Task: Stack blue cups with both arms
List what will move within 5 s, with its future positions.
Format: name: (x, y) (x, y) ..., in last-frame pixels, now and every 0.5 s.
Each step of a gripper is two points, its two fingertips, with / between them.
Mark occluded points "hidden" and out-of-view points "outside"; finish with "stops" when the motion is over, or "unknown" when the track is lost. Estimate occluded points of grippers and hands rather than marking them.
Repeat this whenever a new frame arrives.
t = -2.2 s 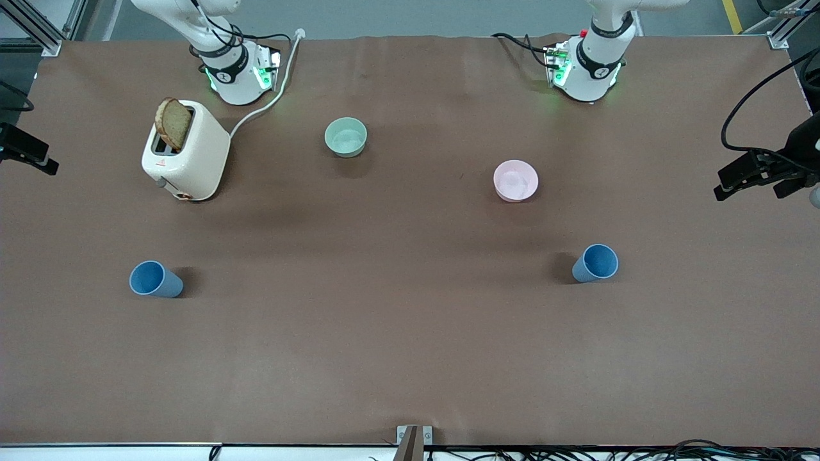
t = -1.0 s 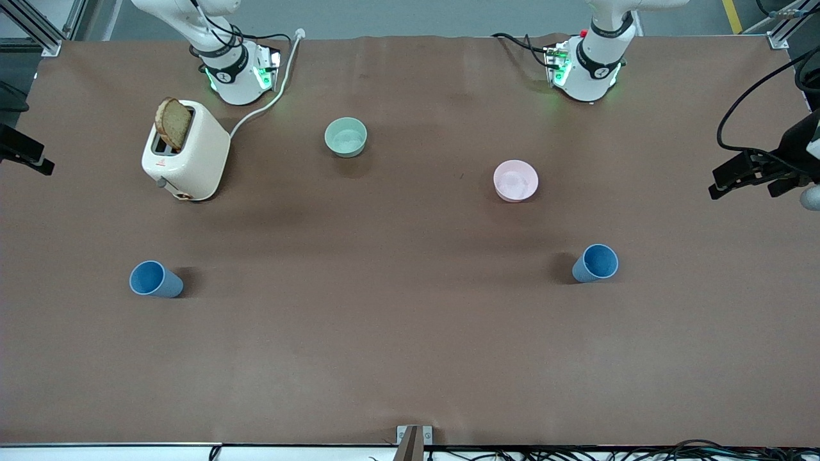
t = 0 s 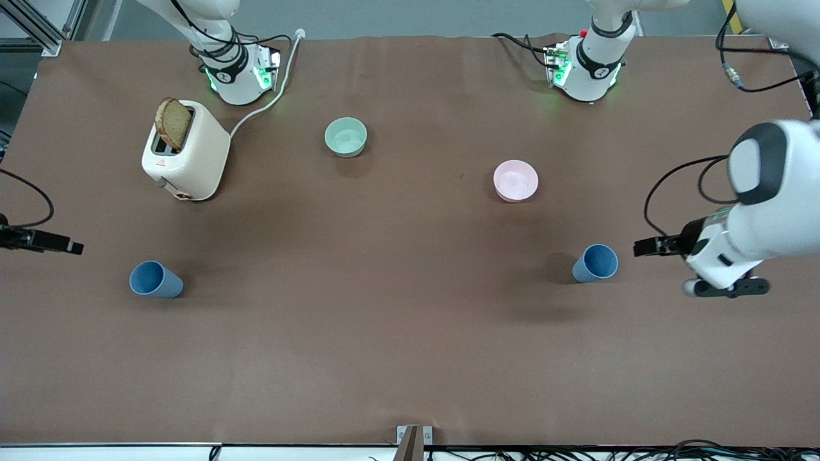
blue cup: (155, 279) (155, 279) (155, 279) (155, 280) (143, 283) (110, 266) (96, 220) (108, 181) (109, 165) (111, 162) (136, 163)
blue cup: (596, 264) (596, 264) (596, 264) (596, 264) (588, 267) (575, 270) hidden hidden (405, 225) stops
robot's left gripper: (636, 252)/(677, 250) (609, 264)/(645, 261) (601, 263)/(634, 260) (606, 263)/(617, 263) (613, 270)/(615, 270) (549, 261)/(552, 262) (454, 240)/(456, 241) (427, 235)/(429, 236) (414, 224)/(422, 229) (402, 216)/(434, 232) (495, 248)/(540, 257)
robot's right gripper: (45, 248)/(80, 250) (81, 277)/(112, 279) (114, 282)/(138, 283) (136, 278)/(150, 279) (130, 285)/(132, 285) (85, 273)/(87, 273) (73, 210)/(76, 210) (79, 182)/(82, 182) (82, 163)/(85, 163) (89, 160)/(91, 160) (97, 161)/(99, 161)

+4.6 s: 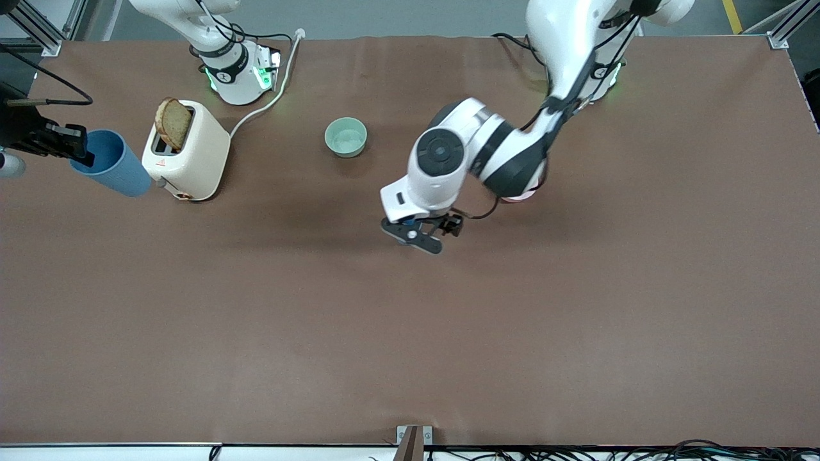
blue cup: (111, 163) (142, 164) (256, 185) (345, 200) (386, 207) (403, 210) (407, 212) (405, 222) stops
robot's left gripper: (409, 214)/(443, 231) (529, 263)/(574, 270) (640, 280)/(689, 276) (735, 233)/(789, 226) (736, 211)/(791, 207) (724, 216)/(778, 211) (723, 216)/(778, 212) (718, 215)/(773, 211) stops
robot's right gripper: (89, 160)/(91, 160) (106, 162)/(109, 162) (234, 183)/(236, 183) (338, 195)/(340, 195) (376, 206)/(378, 206) (383, 209)/(385, 209) (389, 209)/(391, 209) (370, 216)/(397, 215) (248, 225)/(291, 220) (115, 212)/(161, 212) (35, 187)/(89, 190)

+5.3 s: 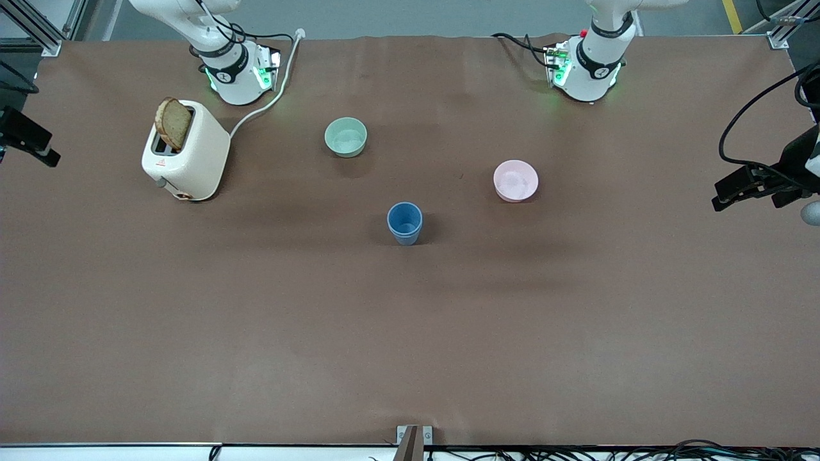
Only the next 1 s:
robot's right gripper: outside/(56, 163) (14, 148)/(72, 151) (17, 150)/(74, 152)

